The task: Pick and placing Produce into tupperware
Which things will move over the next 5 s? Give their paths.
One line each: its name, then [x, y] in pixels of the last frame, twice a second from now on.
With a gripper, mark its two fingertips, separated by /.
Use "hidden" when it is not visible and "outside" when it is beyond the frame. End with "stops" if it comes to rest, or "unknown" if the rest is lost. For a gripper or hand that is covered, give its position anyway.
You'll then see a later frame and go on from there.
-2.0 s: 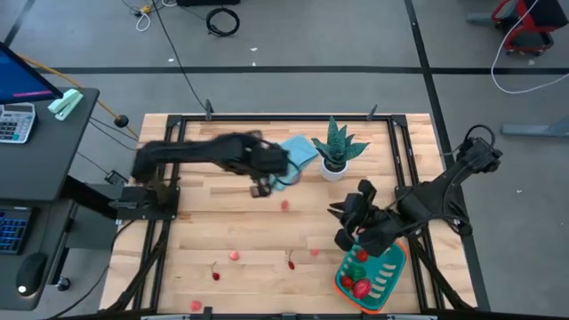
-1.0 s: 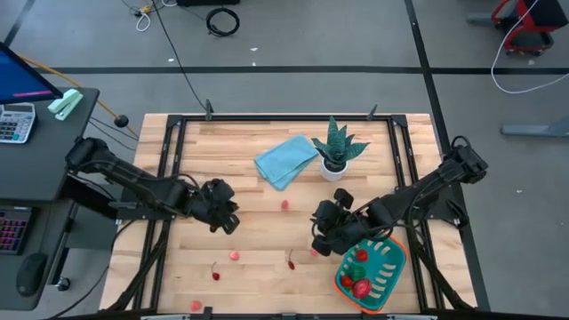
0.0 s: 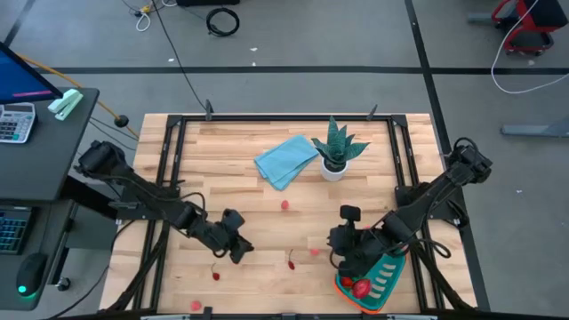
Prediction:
pink raspberry: hidden hidden hidden hidden hidden [326, 244] [346, 250] [356, 259] hidden [345, 271] [345, 271]
robot's left gripper: [252, 246]/[254, 249] [248, 253]/[250, 257] [233, 259]/[236, 269] [233, 251]/[237, 265] [236, 253]/[238, 257] [299, 249]/[300, 250] [350, 245]/[350, 247] [360, 257]/[360, 261] [354, 269]/[354, 275] [352, 266]/[352, 278] [317, 225]/[317, 236]
robot's right gripper: [327, 244]/[327, 239] [329, 244]/[329, 239] [329, 244]/[329, 239] [329, 244]/[329, 239] [330, 244]/[330, 239] [363, 250]/[363, 245] [393, 265]/[391, 259] [394, 261]/[392, 255] [394, 261]/[392, 255] [393, 261]/[391, 255] [356, 245]/[357, 240]

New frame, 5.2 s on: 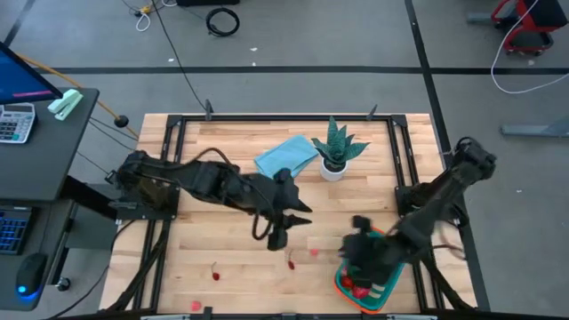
pink raspberry: [314, 252] hidden hidden hidden hidden hidden hidden hidden hidden hidden [362, 258]
robot's left gripper: [312, 212]/[312, 222] [303, 207]/[303, 217] [302, 205]/[302, 215] stops
robot's right gripper: [339, 257]/[339, 252] [312, 266]/[312, 261] [309, 254]/[309, 249] [314, 252]/[314, 248] [314, 253]/[314, 247] [314, 257]/[314, 246] [314, 255]/[314, 247] [334, 248]/[335, 245] [366, 262]/[367, 257] [351, 261]/[353, 250] [305, 224]/[306, 214]

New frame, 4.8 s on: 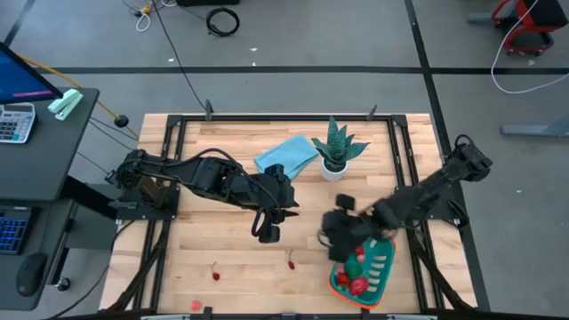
robot's left gripper: [298, 206]/[298, 214] [297, 207]/[297, 213] [292, 206]/[292, 212] [294, 194]/[294, 199] [294, 190]/[294, 196] [289, 191]/[290, 196] [260, 227]/[261, 230] [240, 263]/[242, 269] [224, 270]/[230, 285] [192, 273]/[201, 283] [204, 278]/[213, 287]
robot's right gripper: [322, 235]/[324, 224] [292, 212]/[294, 204] [284, 204]/[287, 196] [280, 203]/[282, 195] [281, 198]/[282, 196] [328, 218]/[328, 217] [362, 257]/[362, 254] [353, 260]/[354, 251] [350, 266]/[350, 255] [351, 265]/[349, 254] [347, 260]/[345, 250]

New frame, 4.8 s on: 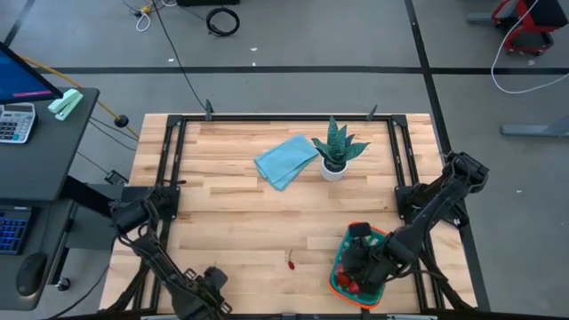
pink raspberry: hidden hidden hidden [363, 260] [363, 260] [363, 260] [363, 260] [363, 260] hidden hidden [374, 260]
red cherry with stem: hidden hidden hidden hidden hidden hidden [343, 269] hidden hidden hidden [354, 282]
teal basket with orange rim: [363, 265] [363, 265] [363, 265] [363, 265] [363, 265] [363, 265] [363, 265] [363, 264] [365, 265] [369, 268] [373, 271]
robot's left gripper: [203, 288]/[213, 298] [208, 274]/[217, 284] [214, 274]/[219, 279] [257, 269]/[257, 269] [336, 255]/[336, 255] [341, 263]/[341, 263] [347, 263]/[347, 273] [314, 265]/[314, 274] [263, 242]/[265, 248] [255, 258]/[255, 261] [253, 261]/[254, 264]
robot's right gripper: [349, 263]/[347, 252] [346, 258]/[344, 248] [346, 258]/[344, 248] [372, 253]/[372, 242] [379, 244]/[377, 232] [379, 245]/[378, 234] [379, 245]/[377, 233] [343, 289]/[339, 277] [302, 270]/[302, 260] [300, 278]/[300, 267] [291, 275]/[291, 264]

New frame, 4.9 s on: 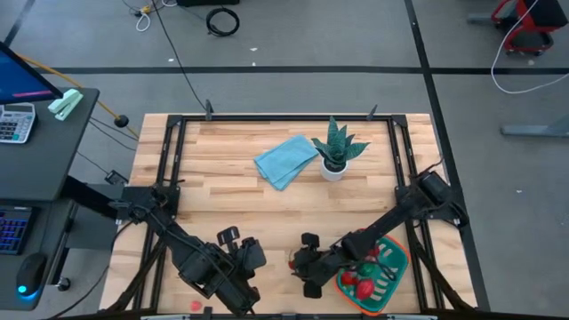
robot's left gripper: [253, 261]/[254, 263] [253, 260]/[254, 265] [253, 260]/[254, 265] [245, 274]/[246, 276] [239, 293]/[241, 296] [231, 295]/[238, 305] [207, 314]/outside outside [183, 311]/[194, 315] [188, 306]/[198, 310] [189, 305]/[200, 309]
robot's right gripper: [292, 276]/[292, 266] [290, 268]/[291, 258] [292, 255]/[292, 254] [341, 250]/[341, 248] [372, 256]/[372, 252] [364, 255]/[367, 244] [350, 245]/[352, 233] [342, 230]/[344, 218] [339, 221]/[340, 210] stops

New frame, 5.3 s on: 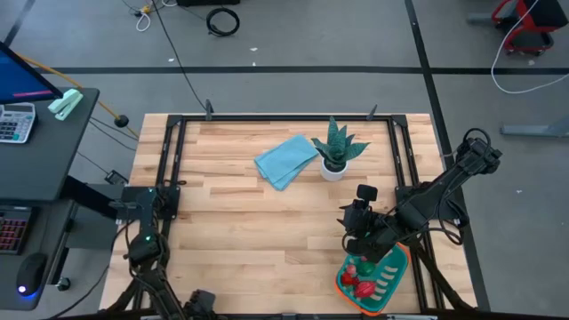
pink raspberry: hidden hidden hidden [340, 263] [357, 272] [362, 277] stops
robot's left gripper: [194, 305]/[201, 308] [205, 291]/[206, 291] [266, 264]/[266, 264] [336, 260]/[336, 260] [357, 271]/[357, 272] [357, 272]/[355, 279] [350, 256]/[348, 269] [269, 199]/[269, 209] [215, 163]/[219, 173] [227, 183]/[229, 192] [216, 183]/[218, 190]
robot's right gripper: [338, 219]/[340, 208] [337, 219]/[340, 208] [349, 228]/[350, 217] [384, 254]/[384, 243] [378, 252]/[380, 241] [371, 249]/[373, 238] [367, 247]/[369, 235] [367, 247]/[368, 235] [350, 220]/[353, 209] [318, 219]/[313, 208] [344, 207]/[338, 197]

